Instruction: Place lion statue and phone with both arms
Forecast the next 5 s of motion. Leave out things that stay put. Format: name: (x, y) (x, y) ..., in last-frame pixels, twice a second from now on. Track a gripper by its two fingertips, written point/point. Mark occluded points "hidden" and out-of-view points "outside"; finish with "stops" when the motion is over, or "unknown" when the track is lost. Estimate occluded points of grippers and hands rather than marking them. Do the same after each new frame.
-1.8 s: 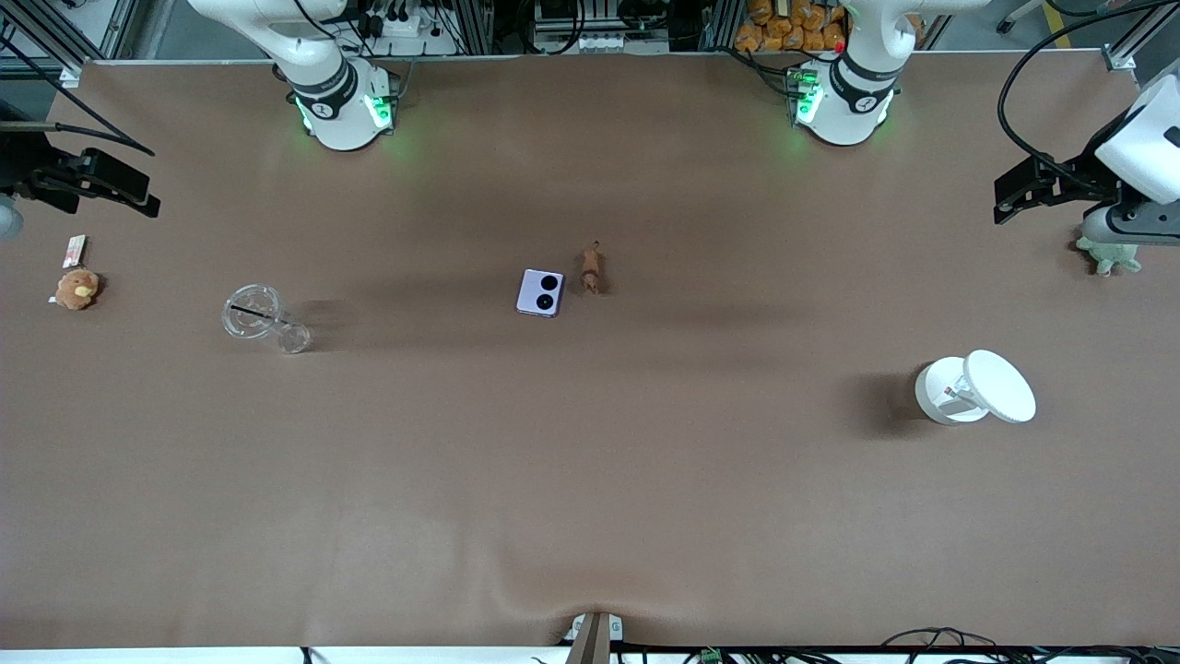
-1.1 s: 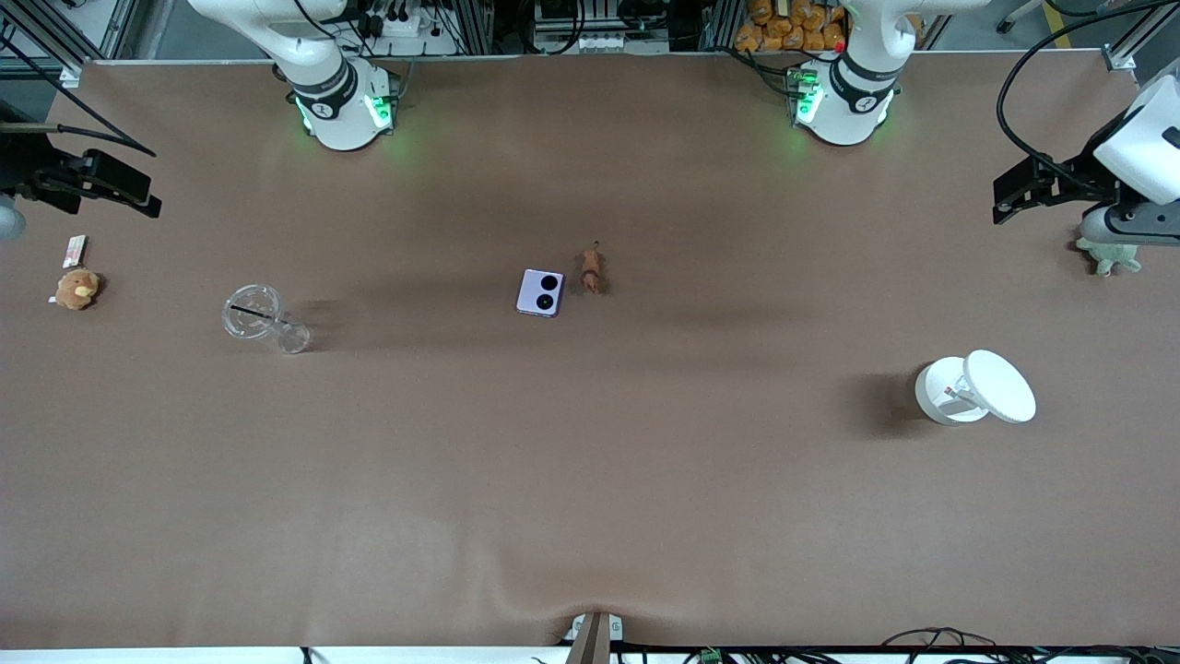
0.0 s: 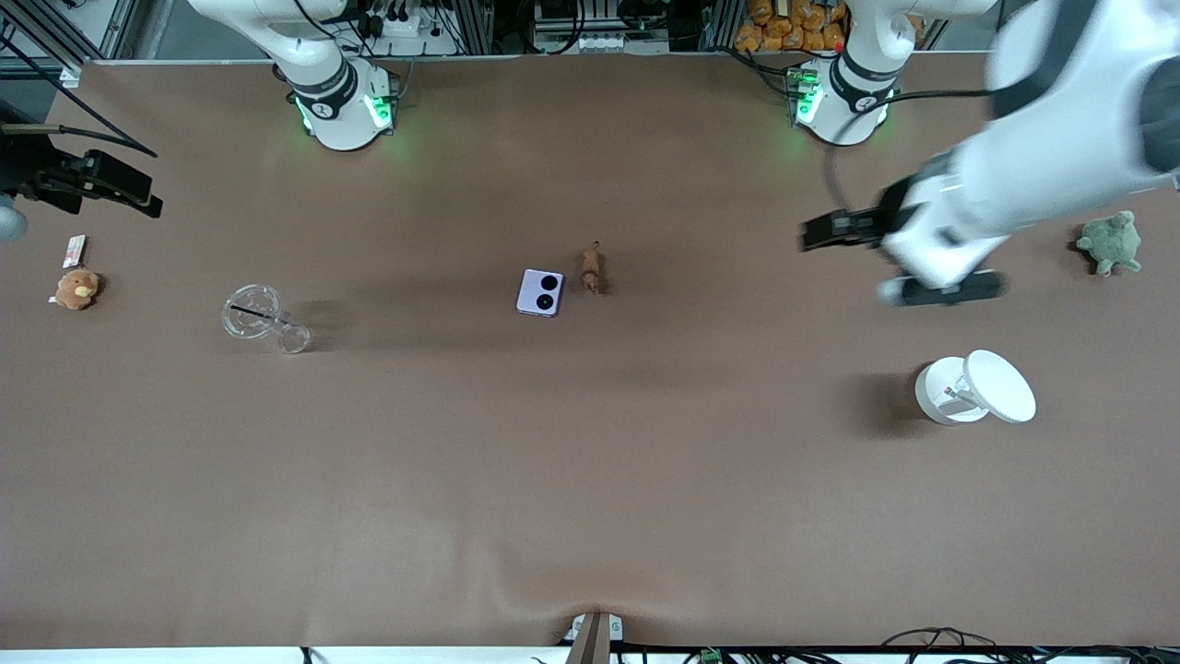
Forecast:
robot's left gripper: (801, 246)/(863, 242) (645, 253)/(706, 252) (565, 245)/(619, 243) (557, 263)/(605, 262) (563, 270)/(609, 269) (573, 271)/(600, 270) (569, 273)/(587, 272) (626, 306)/(648, 301) (748, 377)/(768, 367) (825, 401)/(847, 398) (876, 418)/(898, 419)
robot's right gripper: (83, 207)/(157, 210) (83, 206)/(158, 209) (84, 206)/(158, 209) (84, 206)/(158, 210) (84, 206)/(158, 210) (85, 207)/(159, 210) (86, 207)/(159, 210) (104, 210)/(178, 211) (225, 227)/(295, 227) (367, 255)/(429, 260) (466, 280)/(520, 288)

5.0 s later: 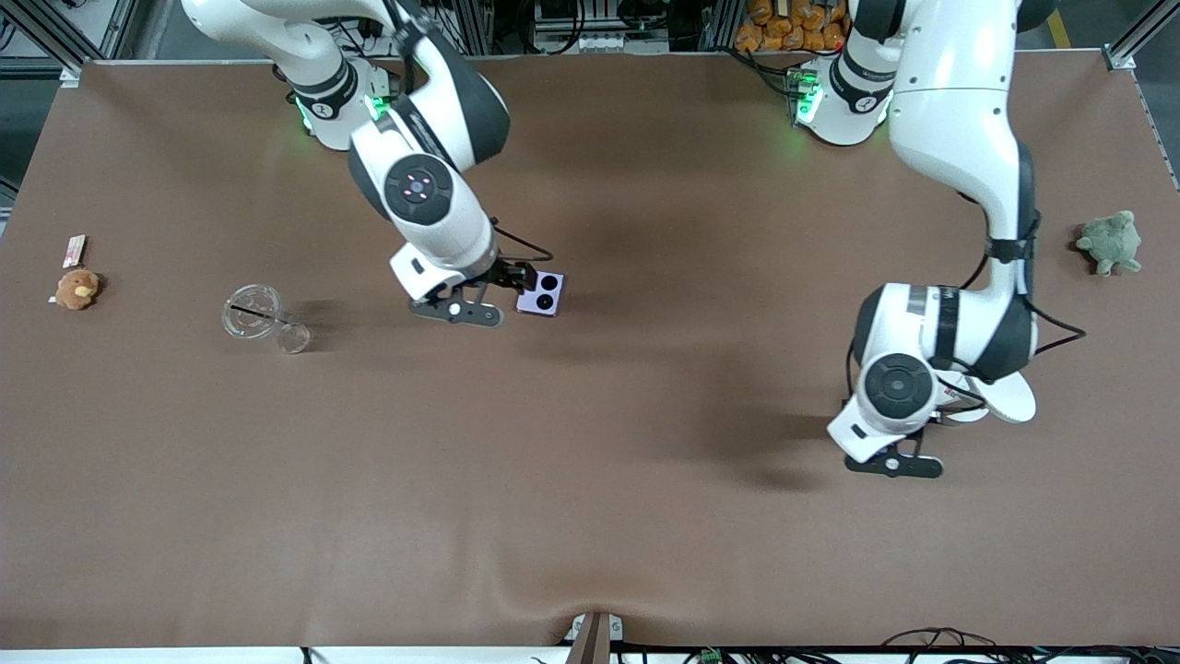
lavender flip phone: (540, 293) (540, 293) (540, 293) (540, 293) (540, 293) (540, 293) (540, 293) (540, 293) (517, 303) (489, 315) (407, 324)
robot's left gripper: (876, 418)/(898, 419) (884, 426)/(905, 428) (864, 424)/(885, 426) (865, 425)/(885, 427) (847, 426)/(867, 427) (834, 422)/(883, 425) (874, 412)/(937, 414) (942, 316)/(1016, 317) (957, 250)/(1035, 253) (976, 228)/(1057, 233) (1003, 224)/(1087, 227)
robot's right gripper: (466, 280)/(520, 288) (490, 277)/(540, 282) (505, 281)/(552, 286) (511, 288)/(556, 296) (510, 291)/(554, 298) (510, 291)/(554, 300) (515, 289)/(558, 298) (520, 287)/(563, 295) (522, 289)/(559, 296) (488, 305)/(527, 312) (389, 321)/(429, 326)

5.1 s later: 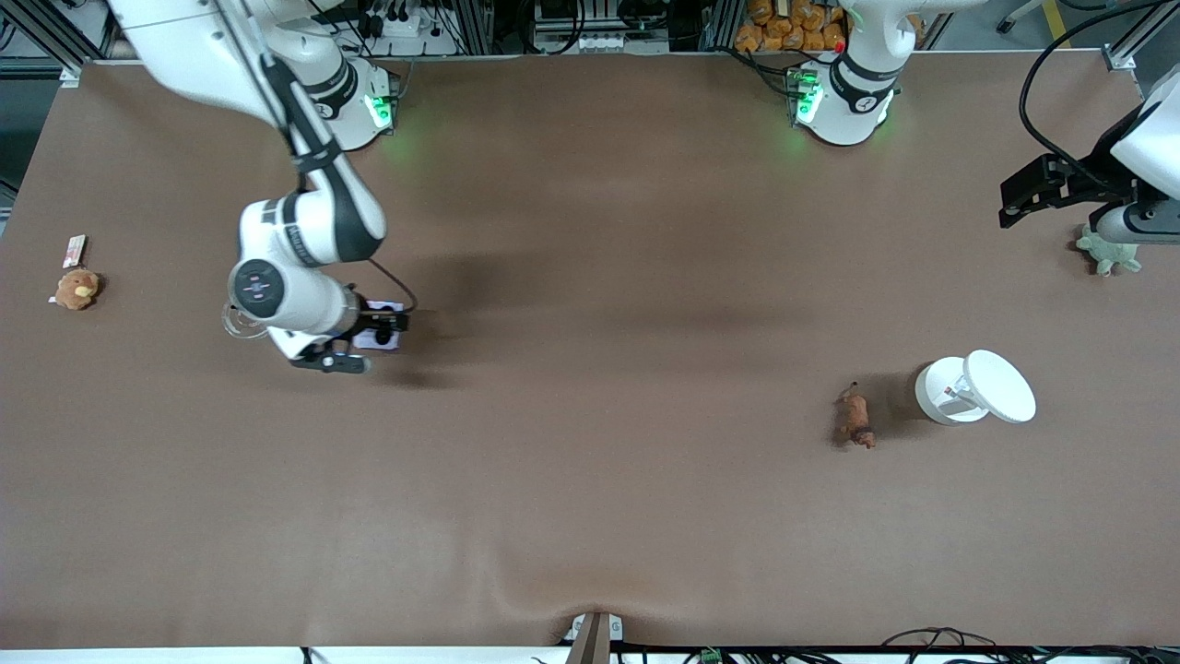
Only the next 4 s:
robot's right gripper: (362, 322)/(401, 325) (351, 326)/(389, 329) (352, 328)/(390, 332) (341, 329)/(386, 333) (287, 311)/(345, 310) (156, 268)/(225, 269) (71, 219)/(145, 218) (37, 191)/(114, 191) (22, 198)/(102, 196)

